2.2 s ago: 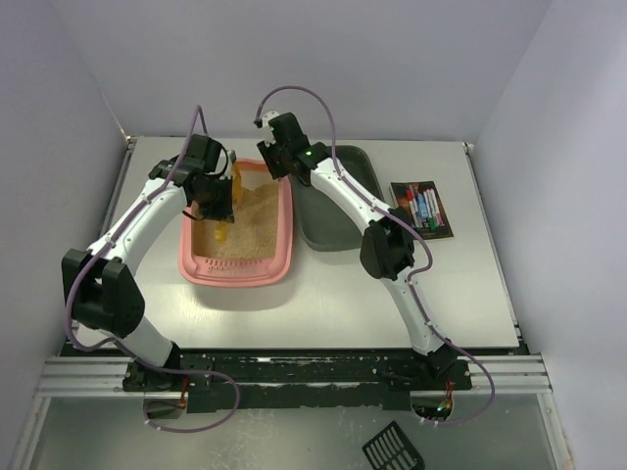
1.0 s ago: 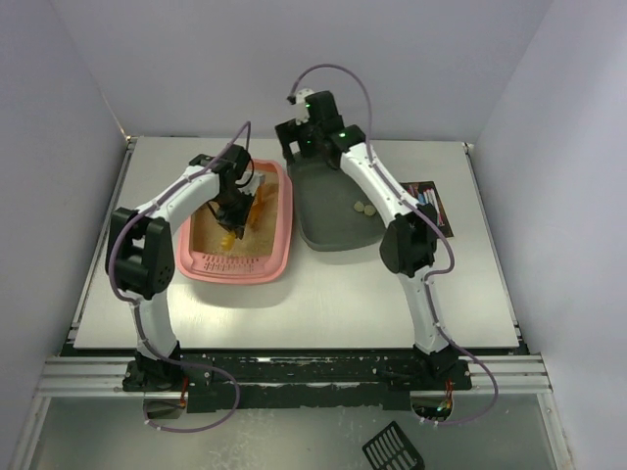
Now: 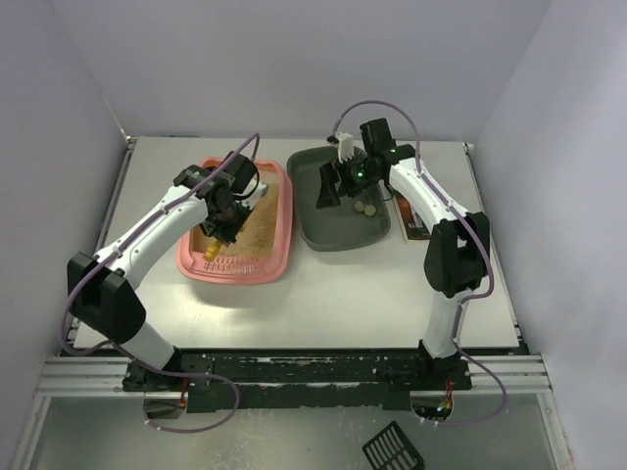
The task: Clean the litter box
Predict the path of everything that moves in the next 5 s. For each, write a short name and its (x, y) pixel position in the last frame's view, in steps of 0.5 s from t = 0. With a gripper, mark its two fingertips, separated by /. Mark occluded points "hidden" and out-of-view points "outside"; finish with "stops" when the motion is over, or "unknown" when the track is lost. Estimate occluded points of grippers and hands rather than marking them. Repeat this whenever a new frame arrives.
yellow litter scoop: (236, 217) (233, 220) (229, 221) (220, 211) (209, 199) (208, 202) (214, 206) (229, 206) (224, 206) (219, 206) (225, 207)
left gripper: (216, 239)/(226, 245) (213, 242)/(223, 249) (213, 245)/(223, 251) (211, 238)/(221, 243) (208, 229)/(217, 233) (207, 230)/(216, 234) (206, 232)/(216, 236) (221, 231)/(231, 233) (216, 230)/(225, 231) (210, 228)/(220, 229) (217, 231)/(228, 233)
right gripper: (319, 208)/(336, 204) (317, 238)/(336, 233) (307, 247)/(324, 242) (304, 251)/(320, 246) stops

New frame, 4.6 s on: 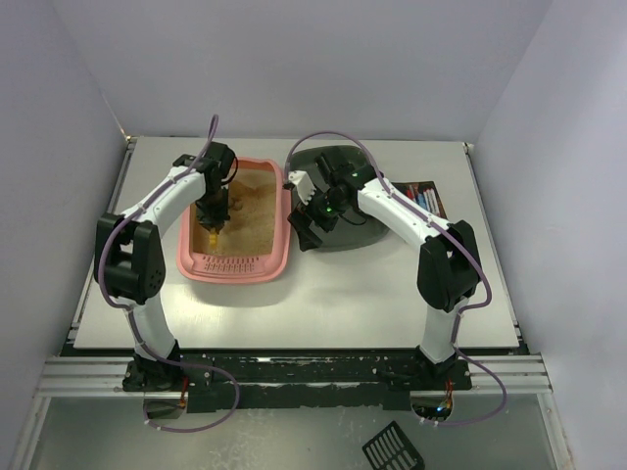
yellow litter scoop: (218, 206) (227, 208) (236, 210) (244, 210) (248, 209) (248, 203) (241, 198) (236, 187) (230, 185) (223, 189) (223, 208)
grey-green litter clump: hidden hidden hidden hidden hidden (263, 189) (256, 180) (248, 165) (240, 167) (230, 177) (231, 199)
grey-green litter clump: hidden hidden hidden hidden hidden hidden hidden (243, 177) (239, 176) (229, 185) (230, 205)
left gripper: (209, 228)/(218, 229) (219, 231)/(231, 233) (230, 234)/(243, 238) (239, 237)/(253, 240) (243, 236)/(257, 237) (244, 234)/(255, 232) (244, 234)/(250, 229) (245, 224)/(251, 219) (243, 219)/(249, 214) (235, 222)/(242, 217) (231, 241)/(239, 237)
right gripper: (304, 251)/(320, 246) (304, 251)/(320, 246) (304, 251)/(320, 246) (304, 250)/(320, 245) (304, 250)/(320, 245) (305, 249)/(321, 245) (309, 245)/(326, 241) (330, 238)/(346, 236) (336, 243)/(352, 243) stops

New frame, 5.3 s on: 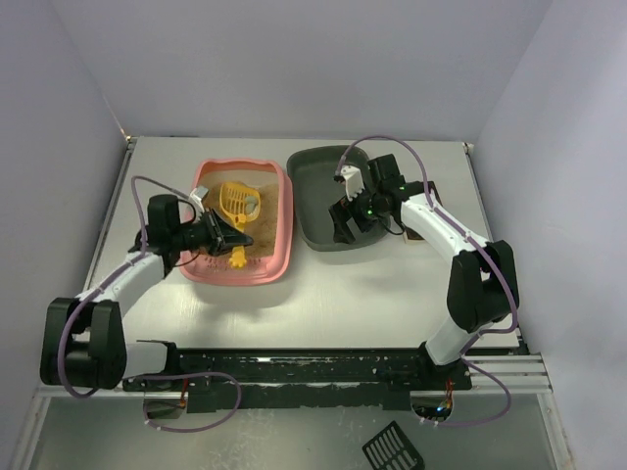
yellow litter scoop: (239, 212) (242, 188) (240, 177) (235, 195) (223, 202) (237, 197) (243, 195) (240, 196) (247, 197) (253, 198) (251, 207)
grey-green litter clump: (251, 201) (256, 174) (252, 170) (244, 188) (230, 192) (248, 183) (256, 180) (253, 183) (261, 183) (268, 183) (267, 194)
grey-green litter clump: (249, 209) (253, 183) (247, 178) (241, 194) (228, 196) (246, 191) (254, 190) (251, 193) (258, 190) (265, 188) (264, 200)
left gripper: (247, 245)/(254, 240) (250, 222)/(256, 218) (247, 219)/(254, 214) (242, 232)/(249, 226) (236, 230)/(244, 224) (245, 233)/(253, 228) (249, 237)/(257, 232) (248, 238)/(256, 232) (253, 233)/(260, 227) (259, 227)/(265, 222) (257, 238)/(264, 233)

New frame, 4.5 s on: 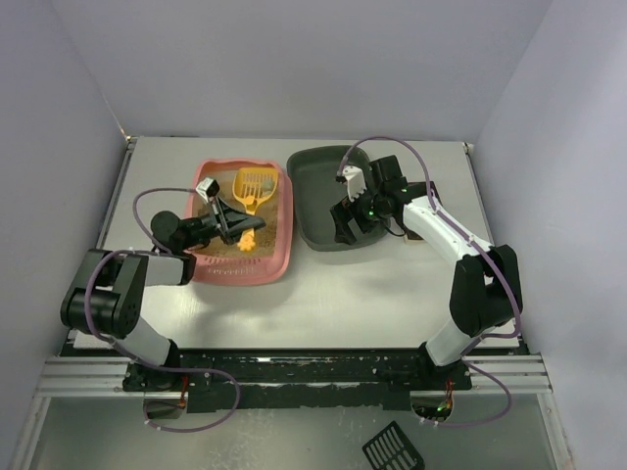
yellow litter scoop: (253, 198) (251, 207) (247, 201) (260, 189) (289, 164) (323, 191) (345, 210) (323, 208) (256, 185) (243, 204) (235, 213)
grey-green litter clump: (268, 183) (267, 194) (263, 187) (275, 177) (300, 157) hidden hidden (343, 216) (348, 216) stops
grey-green litter clump: (265, 188) (264, 200) (261, 196) (272, 184) (297, 163) hidden hidden (350, 233) stops
left gripper: (259, 227)/(265, 222) (257, 238)/(264, 233) (254, 235)/(261, 230) (264, 223)/(272, 218) (289, 197)/(297, 192) (312, 212)/(322, 212) (329, 246)/(337, 250) (306, 233)/(316, 237) (257, 209)/(268, 203) (238, 231)/(249, 229) (225, 239)/(236, 240)
right gripper: (336, 242)/(354, 243) (336, 242)/(354, 243) (336, 242)/(354, 243) (349, 242)/(366, 245) (383, 247)/(402, 253) (395, 246)/(415, 255) (395, 246)/(415, 255) (395, 246)/(415, 255) (392, 247)/(413, 255) stops

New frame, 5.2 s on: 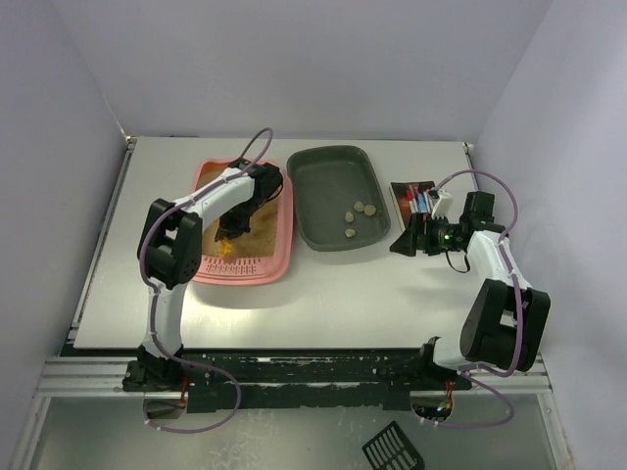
yellow litter scoop: (231, 212) (235, 202) (232, 197) (233, 202) (240, 206) (249, 209) (257, 211) (262, 210) (265, 207) (256, 206) (247, 201)
left gripper: (220, 238)/(231, 239) (225, 228)/(236, 229) (220, 223)/(231, 224) (220, 230)/(231, 231) (232, 234)/(243, 234) (244, 236)/(254, 238) (250, 238)/(262, 241) (255, 238)/(267, 240) (260, 237)/(273, 237) (253, 237)/(265, 237) (247, 238)/(257, 236)

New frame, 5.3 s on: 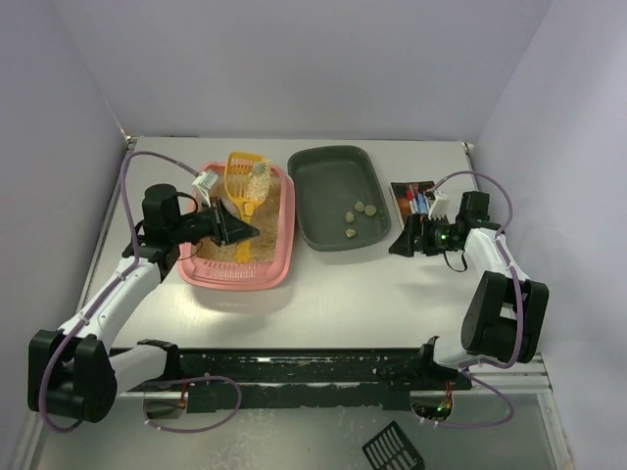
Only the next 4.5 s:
yellow litter scoop: (246, 192) (235, 188) (226, 195) (238, 211) (254, 212) (249, 210) (244, 208) (240, 210) (236, 216) (232, 222)
grey-green litter clump: (259, 168) (244, 167) (231, 179) (244, 199) (262, 200) (259, 197) (256, 194) (253, 197) (248, 204) (244, 211)
left gripper: (252, 236)/(260, 231) (244, 232)/(252, 226) (240, 233)/(247, 228) (250, 241)/(257, 235) (260, 240)/(267, 235) (257, 239)/(263, 235) (253, 239)/(260, 234) (250, 243)/(257, 238) (246, 248)/(254, 243) (243, 254)/(250, 249)

